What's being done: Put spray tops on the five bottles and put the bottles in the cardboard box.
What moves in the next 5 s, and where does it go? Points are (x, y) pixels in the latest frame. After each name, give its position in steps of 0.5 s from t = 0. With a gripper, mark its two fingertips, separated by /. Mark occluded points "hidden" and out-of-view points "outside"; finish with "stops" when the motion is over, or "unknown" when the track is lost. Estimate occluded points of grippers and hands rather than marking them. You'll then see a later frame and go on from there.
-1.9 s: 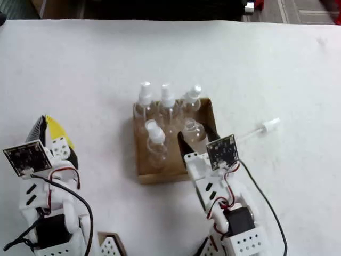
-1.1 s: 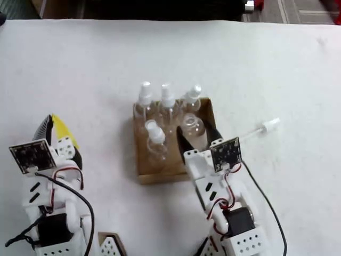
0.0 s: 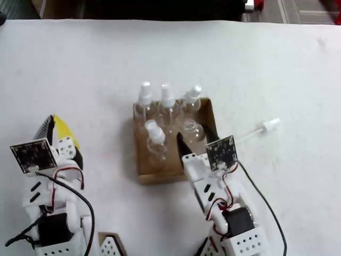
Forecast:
clear plastic bottle: (194, 138) (196, 138) (197, 139) (195, 139) (193, 140) (193, 140) (195, 143) (197, 146) (199, 143) stops
right gripper: (179, 133)/(202, 124) (181, 133)/(204, 124) (182, 133)/(206, 125) (179, 136)/(203, 125) (177, 137)/(201, 125) (177, 137)/(201, 124) (177, 139)/(202, 125) (181, 137)/(203, 125) (185, 134)/(213, 123) (199, 126)/(230, 116) (221, 120)/(250, 116)

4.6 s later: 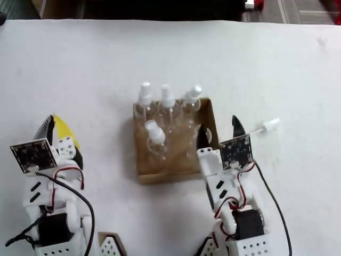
white spray top with tube: (264, 128) (264, 128) (264, 128) (264, 128) (265, 127) (266, 126) (282, 111) (310, 88) (289, 86) (257, 90) (224, 93)
right gripper: (202, 124)/(233, 115) (226, 119)/(255, 116) (250, 113)/(276, 116) (269, 109)/(292, 117) (269, 112)/(287, 121) (268, 116)/(281, 124) (288, 93)/(300, 102) (322, 53)/(334, 63) (296, 52)/(310, 58) (255, 61)/(270, 61) (214, 70)/(231, 65)

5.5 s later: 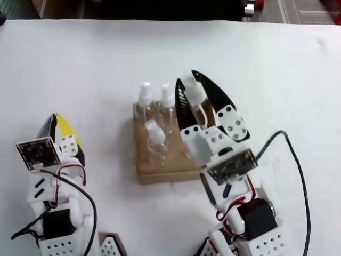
white spray top with tube: (196, 96) (191, 90) (196, 103) (202, 119) (205, 125) (208, 129) (207, 133) stops
left gripper: (54, 113)/(57, 113) (54, 113)/(56, 113) (54, 113)/(56, 113) (54, 113)/(56, 113) (54, 113)/(56, 113) (54, 113)/(56, 113) (54, 112)/(56, 112) (57, 111)/(60, 111) (69, 116)/(75, 115) (84, 131)/(96, 129) (89, 151)/(99, 151)
right gripper: (178, 78)/(192, 70) (172, 69)/(185, 62) (180, 84)/(192, 78) (189, 99)/(201, 94) (196, 106)/(207, 102) (200, 108)/(219, 102) (233, 106)/(254, 101) (295, 108)/(306, 110) (299, 126)/(305, 129) (263, 145)/(271, 147) (258, 150)/(265, 151)

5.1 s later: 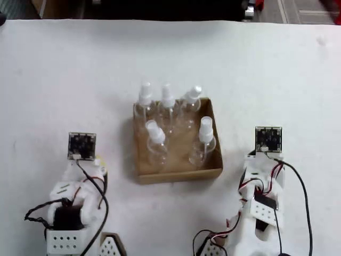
left gripper: (90, 155)/(99, 156) (94, 163)/(103, 165) (94, 164)/(103, 166) (94, 164)/(103, 166) (95, 169)/(104, 171) (95, 172)/(104, 176) stops
right gripper: (257, 151)/(264, 152) (257, 154)/(265, 155) (255, 154)/(262, 156) (249, 154)/(256, 156) (242, 163)/(249, 164) (235, 173)/(241, 174) (233, 179)/(240, 180) (239, 180)/(246, 181) stops

